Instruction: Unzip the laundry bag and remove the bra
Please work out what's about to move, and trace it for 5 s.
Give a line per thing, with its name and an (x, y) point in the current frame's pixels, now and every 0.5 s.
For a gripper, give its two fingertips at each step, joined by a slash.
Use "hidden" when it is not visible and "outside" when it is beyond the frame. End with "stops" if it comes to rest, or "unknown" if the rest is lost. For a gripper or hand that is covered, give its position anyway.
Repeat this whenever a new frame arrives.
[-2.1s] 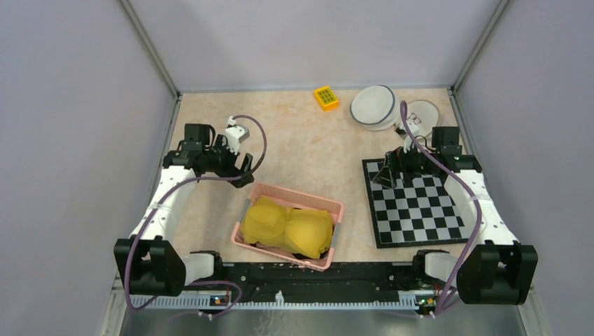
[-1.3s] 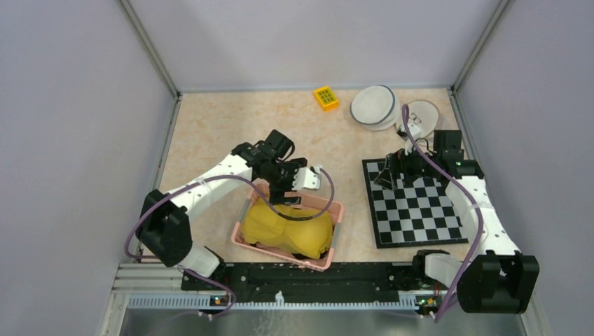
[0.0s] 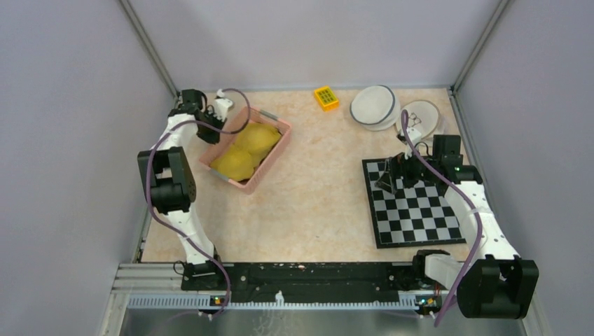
pink plastic basket: (246, 149) (213, 129) stops
yellow bra: (247, 151) (214, 131) stops
white mesh laundry bag with grey zipper: (374, 108) (374, 108) (374, 108) (373, 108) (370, 107) (359, 113) (332, 138) (317, 170) (320, 171) (322, 171) (316, 177)
robot's left gripper: (218, 141)/(218, 141) (185, 132)/(185, 132) (175, 125)/(199, 127) (191, 117)/(215, 124) (216, 136)/(237, 148) (224, 137)/(244, 149) (226, 138)/(246, 150) (235, 141)/(254, 153) (253, 155)/(269, 168) (262, 159)/(276, 173) (272, 165)/(281, 187)
robot's right gripper: (375, 184)/(392, 173) (375, 182)/(392, 172) (382, 136)/(403, 132) (380, 105)/(400, 108) (375, 109)/(385, 112) (370, 112)/(370, 112) (345, 137)/(345, 137) (329, 167)/(329, 167) (331, 163)/(334, 163) (325, 155)/(330, 154) (300, 165)/(306, 159)

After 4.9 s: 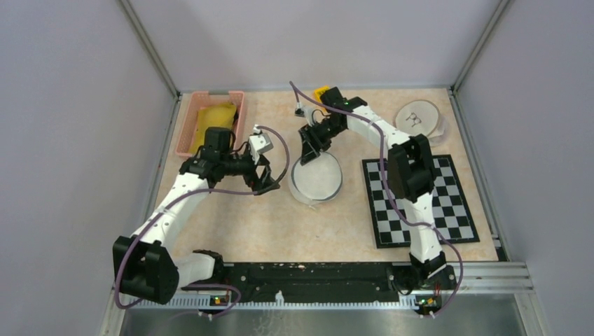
white mesh laundry bag with grey zipper: (316, 177) (318, 176) (318, 176) (318, 176) (314, 178) (309, 179) (307, 183) (308, 188) stops
robot's left gripper: (271, 165)/(280, 186) (293, 182)/(290, 210) (312, 188)/(299, 211) (314, 184)/(307, 197) (309, 193)/(309, 193) (303, 191)/(303, 191) (302, 195)/(302, 195) (304, 197)/(304, 197) stops
robot's right gripper: (301, 164)/(307, 159) (296, 148)/(304, 137) (341, 138)/(353, 129) (353, 161)/(364, 152) (358, 156)/(372, 137) (359, 193)/(369, 169) (339, 211)/(341, 186) (324, 211)/(327, 191) (318, 212)/(320, 194) (317, 208)/(318, 192) (316, 207)/(317, 196)

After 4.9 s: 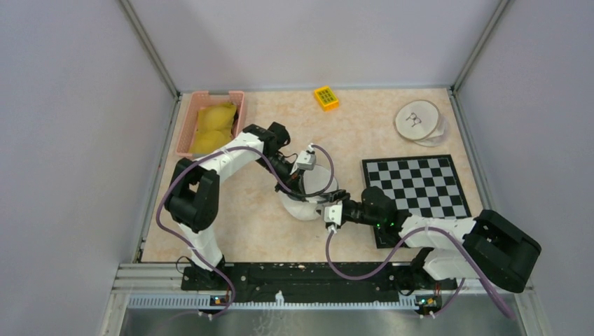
white mesh laundry bag with grey zipper: (307, 192) (308, 194) (308, 198) (305, 202) (305, 204) (307, 205) (306, 205) stops
robot's left gripper: (306, 200)/(306, 200) (305, 200)/(305, 201) (293, 184)/(292, 208) (298, 183)/(299, 210) (305, 200)/(303, 212) (306, 204)/(306, 204) (304, 203)/(304, 203) (305, 208)/(305, 208) (301, 200)/(301, 209) (298, 196)/(301, 206) (298, 195)/(302, 202)

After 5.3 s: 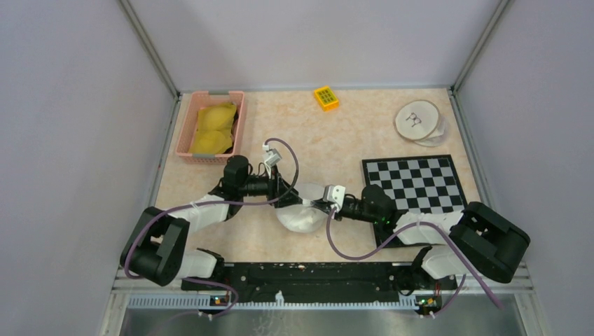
robot's left gripper: (300, 194)/(303, 200) (301, 195)/(304, 201) (297, 194)/(302, 201) (300, 194)/(304, 200) (306, 197)/(308, 200) (306, 198)/(306, 198) (303, 193)/(303, 193) (301, 192)/(301, 192) (301, 187)/(301, 187) (301, 179)/(301, 179) (302, 178)/(302, 178)
robot's right gripper: (310, 203)/(310, 202) (309, 201)/(309, 200) (309, 201)/(309, 201) (309, 201)/(309, 201) (309, 200)/(309, 200) (307, 202)/(308, 198) (314, 207)/(317, 187) (334, 202)/(338, 184) (324, 184)/(330, 167) (336, 131)/(342, 118) (316, 179)/(319, 166)

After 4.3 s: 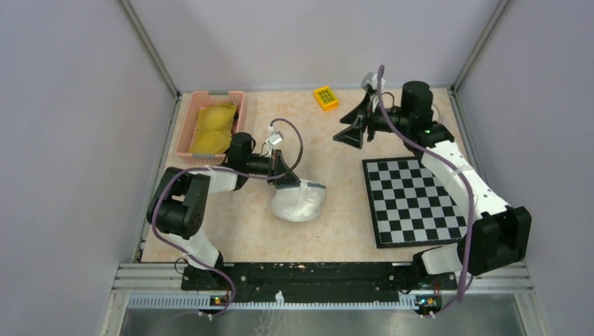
robot's right gripper: (333, 137)/(339, 122) (315, 170)/(319, 156) (310, 186)/(313, 171) (307, 184)/(307, 180) (305, 181)/(305, 181) (304, 182)/(304, 182) (303, 183)/(304, 183) stops

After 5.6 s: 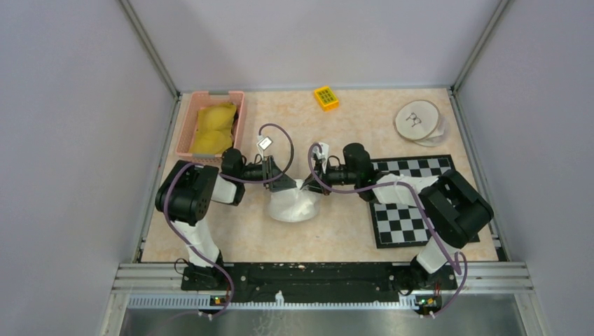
robot's left gripper: (298, 184)/(298, 183) (301, 184)/(301, 184) (297, 182)/(297, 182) (293, 182)/(295, 182) (289, 183)/(291, 184) (292, 185)/(293, 185) (297, 184)/(297, 184) (288, 175)/(289, 176) (275, 164)/(277, 178) (288, 180)/(287, 195) (289, 188)/(289, 188)

